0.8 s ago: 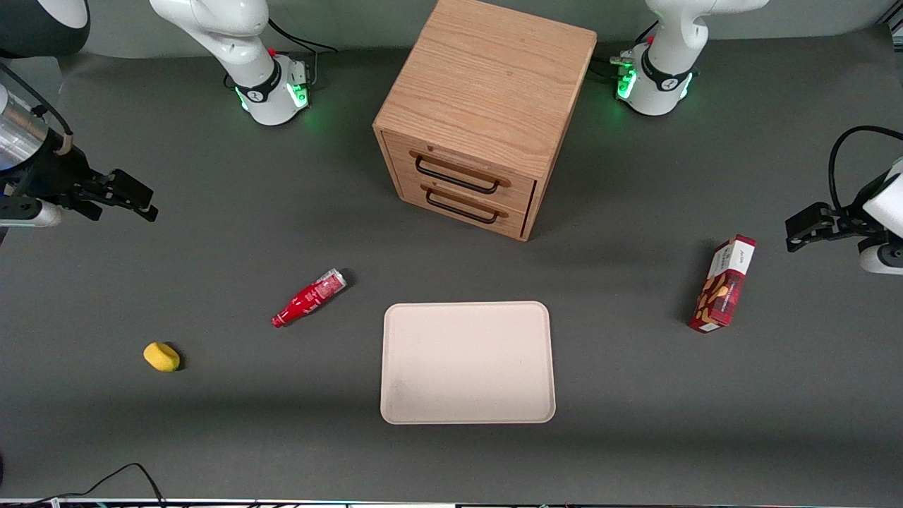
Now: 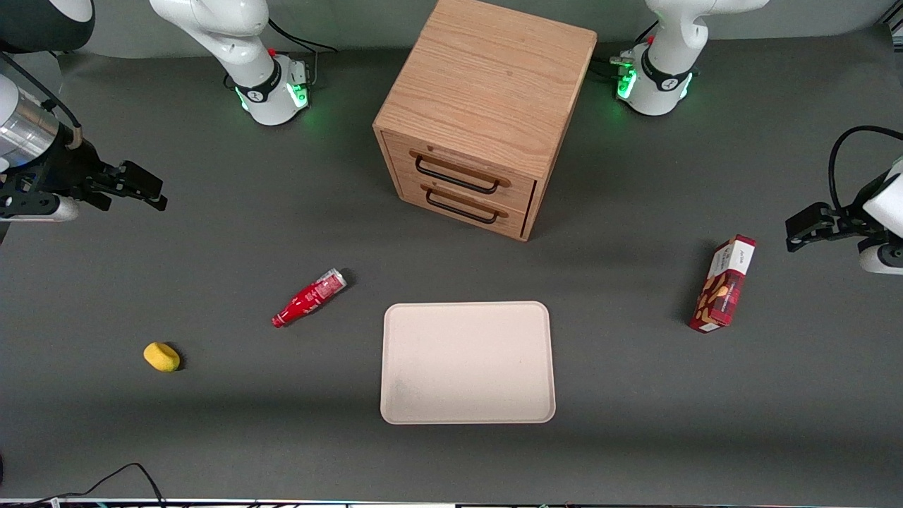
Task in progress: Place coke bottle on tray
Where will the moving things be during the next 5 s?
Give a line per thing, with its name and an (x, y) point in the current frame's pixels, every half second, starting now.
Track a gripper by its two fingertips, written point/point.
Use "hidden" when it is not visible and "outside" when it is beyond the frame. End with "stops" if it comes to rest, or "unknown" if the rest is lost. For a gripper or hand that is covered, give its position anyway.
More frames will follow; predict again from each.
red coke bottle: (309, 298) (309, 298) (309, 298) (309, 298) (309, 298) (309, 298) (309, 298) (309, 298) (309, 298) (307, 303) (287, 316)
gripper: (113, 207)/(164, 207) (114, 206)/(165, 206) (115, 207)/(166, 206) (128, 209)/(178, 210) (240, 253)/(276, 274) (289, 274)/(316, 303) (304, 285)/(326, 315) (310, 280)/(331, 310) (312, 285)/(327, 305) (313, 289)/(325, 305) (285, 301)/(301, 318)

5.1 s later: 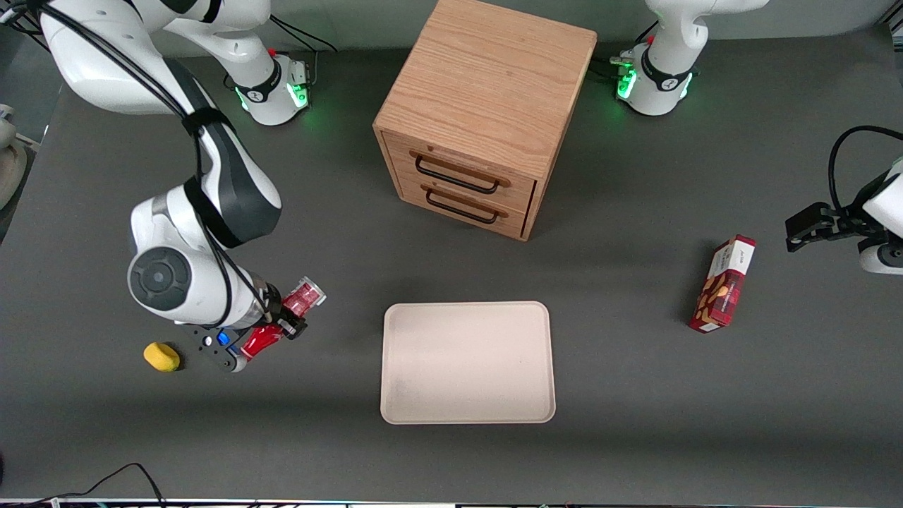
red coke bottle: (279, 320) (339, 349) (385, 360) (397, 356) stops
gripper: (283, 305)/(301, 322) (324, 335)/(349, 339) (386, 350)/(408, 349) (390, 345)/(411, 344) (385, 350)/(410, 349) (377, 350)/(414, 349) (377, 350)/(414, 349) (344, 364)/(385, 364) (235, 303)/(280, 310) (141, 235)/(190, 238) unknown

